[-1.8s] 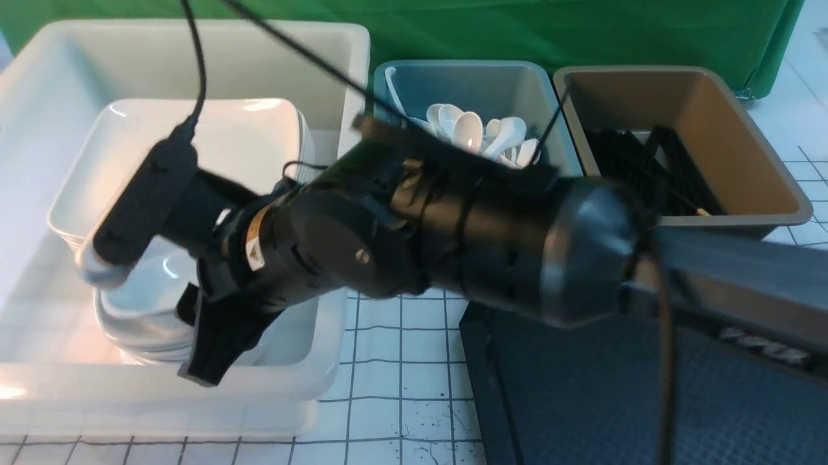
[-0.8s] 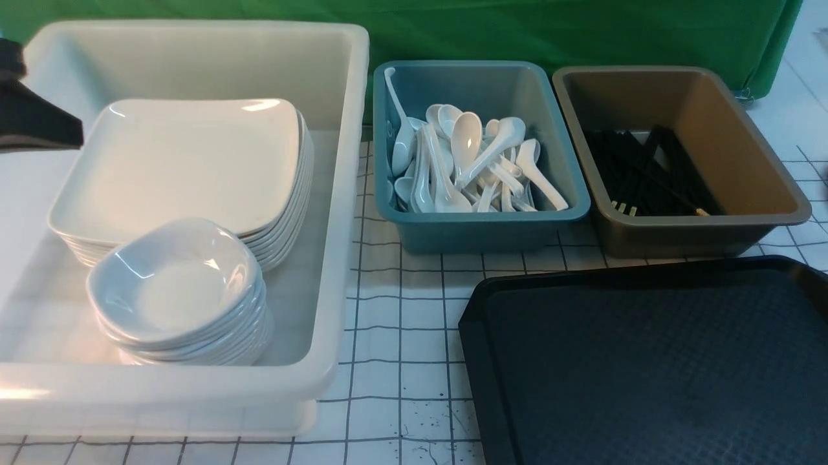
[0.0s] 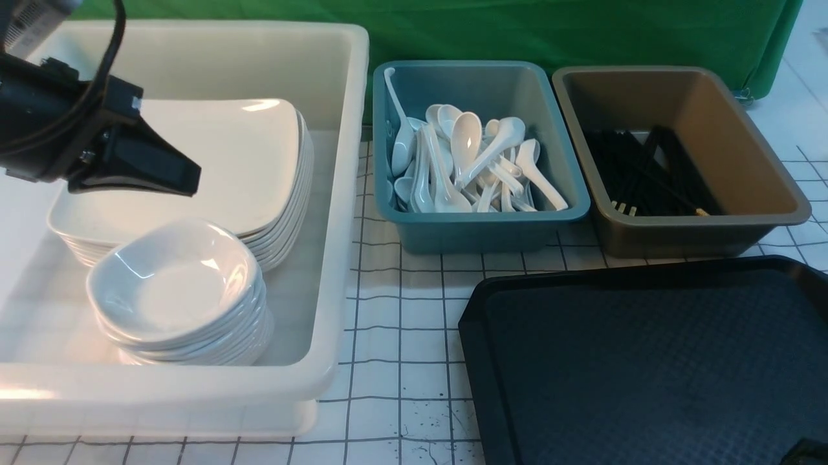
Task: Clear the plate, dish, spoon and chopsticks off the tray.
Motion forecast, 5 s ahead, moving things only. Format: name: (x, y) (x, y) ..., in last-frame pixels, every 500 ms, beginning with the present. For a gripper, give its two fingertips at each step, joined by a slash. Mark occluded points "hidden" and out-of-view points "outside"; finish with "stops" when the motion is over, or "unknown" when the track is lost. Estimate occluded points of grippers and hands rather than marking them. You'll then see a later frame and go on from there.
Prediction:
robot's left gripper: (194, 178)/(195, 177) (179, 195)/(179, 194) (175, 195)/(176, 195) (175, 191)/(176, 191) (167, 166)/(168, 166) (160, 174)/(161, 174) (158, 164)/(159, 164) (255, 218)/(256, 218) (263, 213)/(264, 214) (279, 223)/(280, 223) (360, 323)/(361, 324)
robot's right gripper: (826, 453)/(826, 446) outside outside outside outside outside outside outside outside outside outside

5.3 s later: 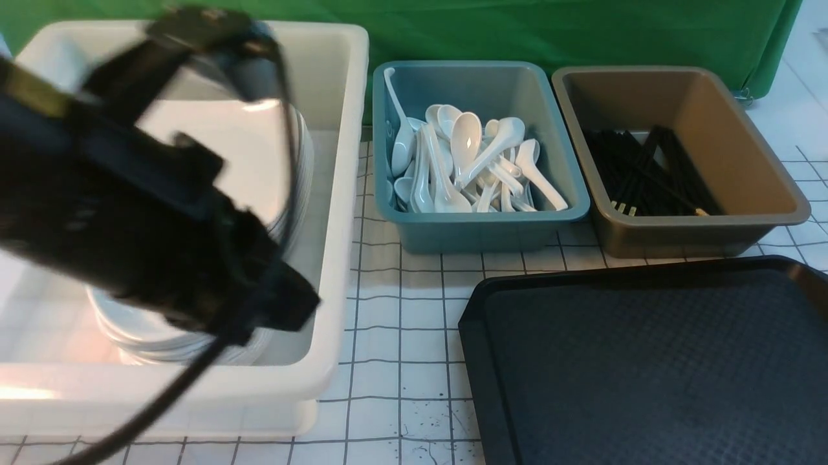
robot's left gripper: (301, 303)/(302, 304) (54, 362)/(55, 364) (10, 254)/(11, 255) (5, 252)/(7, 253) (4, 348)/(8, 348) (16, 410)/(23, 410) stops

